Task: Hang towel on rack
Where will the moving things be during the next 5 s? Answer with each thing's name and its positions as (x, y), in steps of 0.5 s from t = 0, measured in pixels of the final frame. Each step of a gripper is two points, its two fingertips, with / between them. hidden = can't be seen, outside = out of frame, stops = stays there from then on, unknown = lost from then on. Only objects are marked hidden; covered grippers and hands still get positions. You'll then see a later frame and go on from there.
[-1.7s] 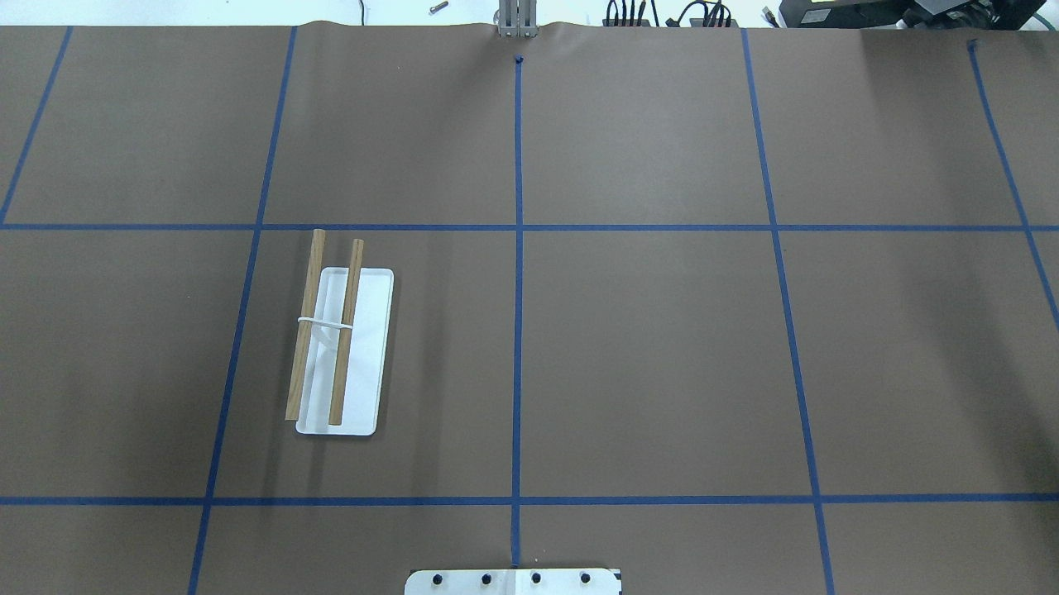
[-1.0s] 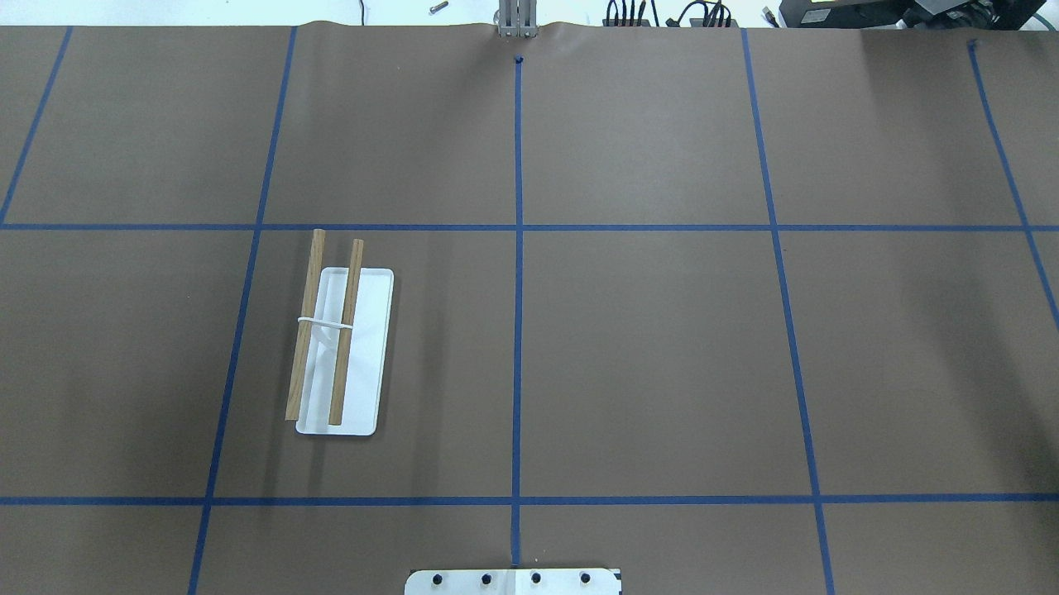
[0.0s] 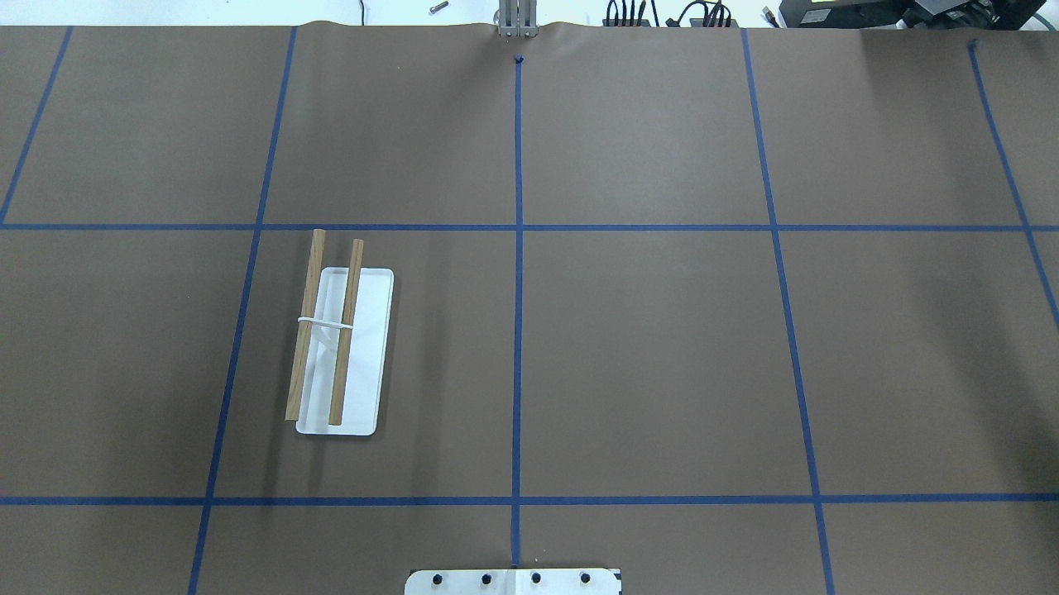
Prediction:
robot's left gripper: outside outside outside outside outside outside outside outside outside outside (18, 91)/(76, 78)
robot's right gripper: outside outside outside outside outside outside outside outside outside outside (853, 128)/(855, 128)

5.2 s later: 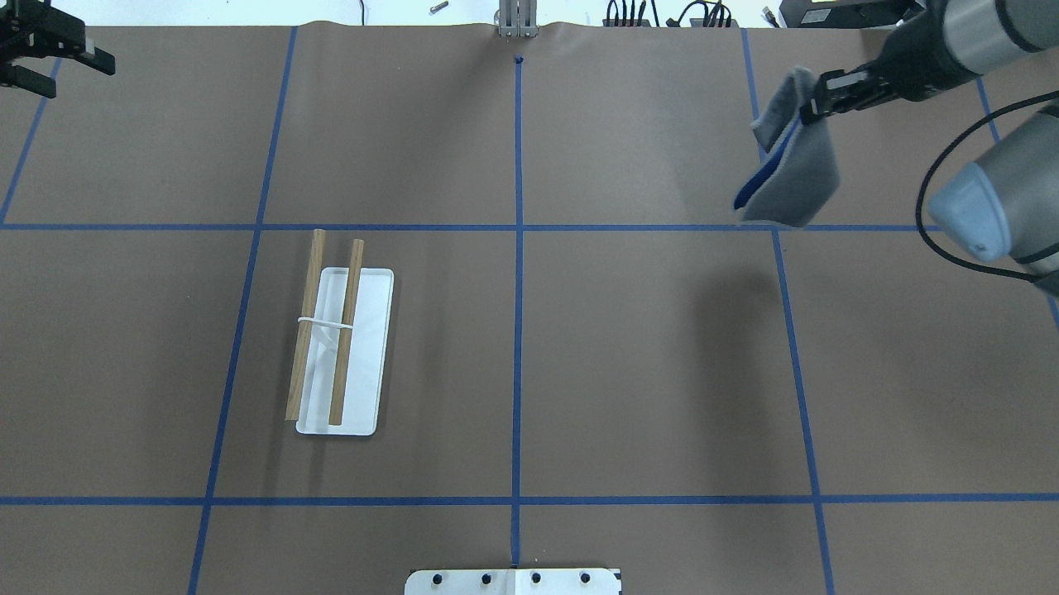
grey and blue towel: (791, 157) (657, 150) (562, 159) (525, 160) (507, 159) (495, 163) (487, 180) (477, 193) (478, 187) stops
robot's left gripper: (54, 88)/(109, 68) (113, 69)/(161, 35) (208, 94)/(250, 32) (314, 120)/(354, 47) (366, 133)/(403, 55) (404, 136)/(441, 55) (416, 126)/(452, 46) (423, 128)/(458, 49) (425, 131)/(459, 51) stops
robot's right gripper: (796, 117)/(798, 117) (654, 110)/(657, 109) (556, 117)/(559, 116) (509, 119)/(512, 118) (495, 122)/(498, 120) (482, 126)/(485, 124) (473, 143)/(475, 141) (461, 157)/(464, 155) (466, 153)/(469, 150) (466, 139)/(469, 136) (462, 145)/(465, 142)

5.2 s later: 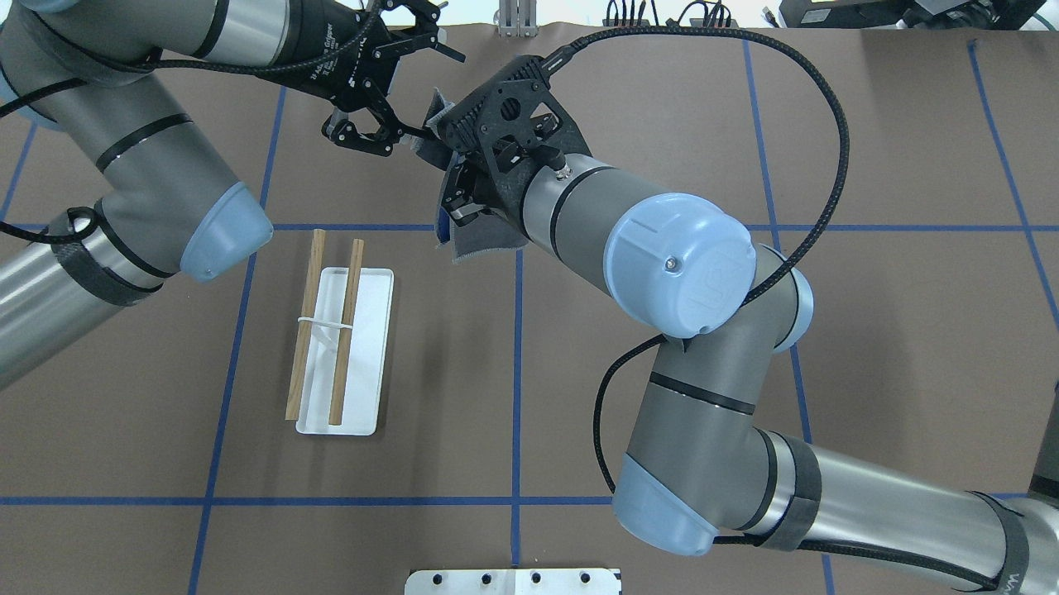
grey and blue towel: (472, 182) (474, 182) (475, 182) (476, 182) (465, 186) (458, 213) (457, 248) (450, 265) (441, 272) (419, 293) (396, 314)
robot's left gripper: (429, 134)/(457, 60) (441, 120)/(455, 82) (447, 110)/(453, 94) (450, 103)/(450, 102) (447, 105)/(447, 104) (417, 135)/(417, 134) (430, 178)/(431, 177) (436, 193)/(436, 192) (418, 205)/(418, 204) (409, 235)/(409, 234) (358, 270)/(358, 269)
robot's right gripper: (463, 149)/(465, 146) (463, 149)/(466, 147) (461, 147)/(464, 145) (461, 147)/(466, 143) (459, 154)/(496, 122) (536, 174)/(606, 132) (662, 178)/(730, 153) (773, 173)/(837, 161) (852, 170)/(916, 176) (949, 182)/(1012, 192) (958, 179)/(1021, 188)

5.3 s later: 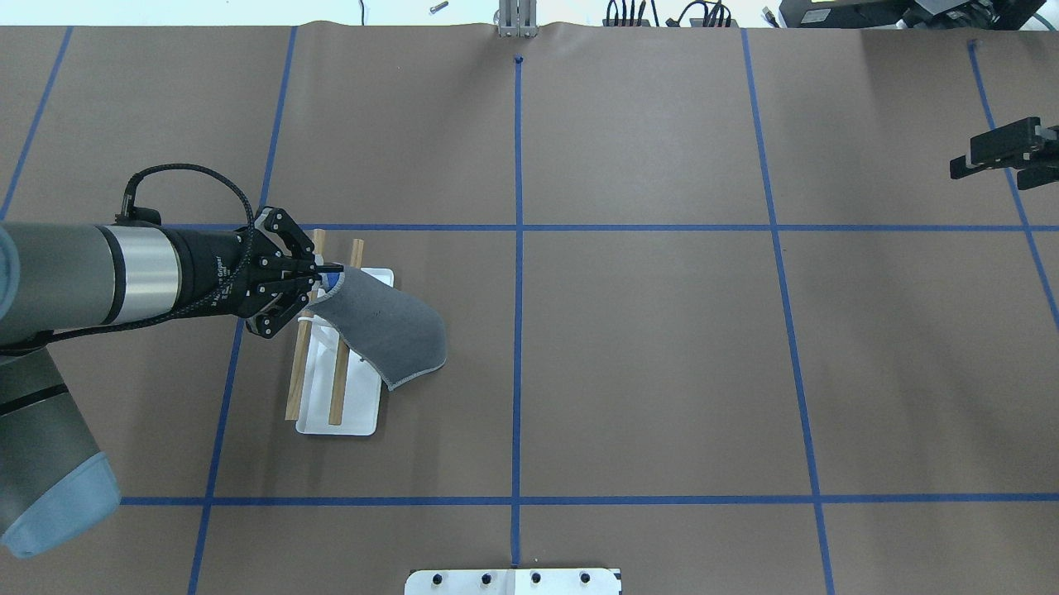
grey and blue towel: (382, 327) (393, 322) (413, 340) (387, 340) (360, 339) (339, 322) (326, 313) (314, 308) (308, 306) (309, 306) (325, 306)
robot's left gripper: (340, 271)/(340, 270) (357, 272)/(357, 271) (379, 289)/(379, 288) (354, 305)/(354, 304) (309, 288)/(309, 287) (273, 263)/(273, 262) (237, 261)/(237, 260) (218, 273)/(218, 272) (204, 284)/(204, 283) (204, 292)/(204, 277) (189, 312)/(194, 247)
robot's right gripper: (954, 172)/(1016, 182) (953, 171)/(1015, 181) (953, 170)/(1015, 181) (955, 169)/(1017, 180) (955, 164)/(1018, 175) (952, 152)/(1015, 163) (954, 149)/(1017, 161) stops

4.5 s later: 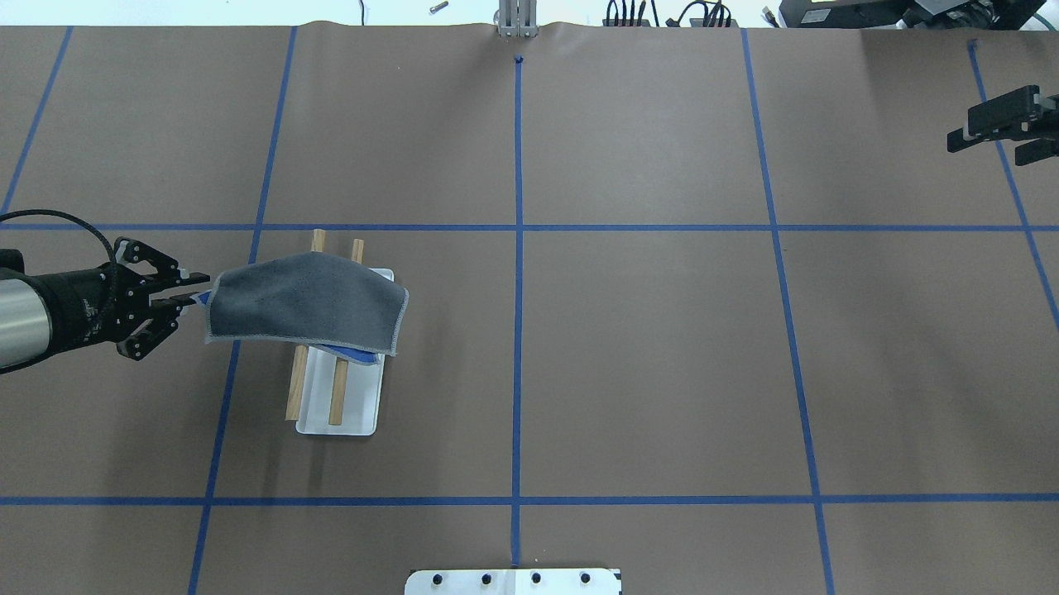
grey and blue towel: (308, 306) (323, 306) (338, 307) (347, 307) stops
robot's left gripper: (204, 289)/(204, 280) (192, 313)/(197, 250) (132, 280)/(152, 224) outside/(49, 217) outside outside outside outside outside outside outside
robot's right gripper: (951, 145)/(1014, 157) (952, 143)/(1015, 155) (976, 136)/(1038, 149) (1050, 142)/outside outside outside outside outside outside outside outside

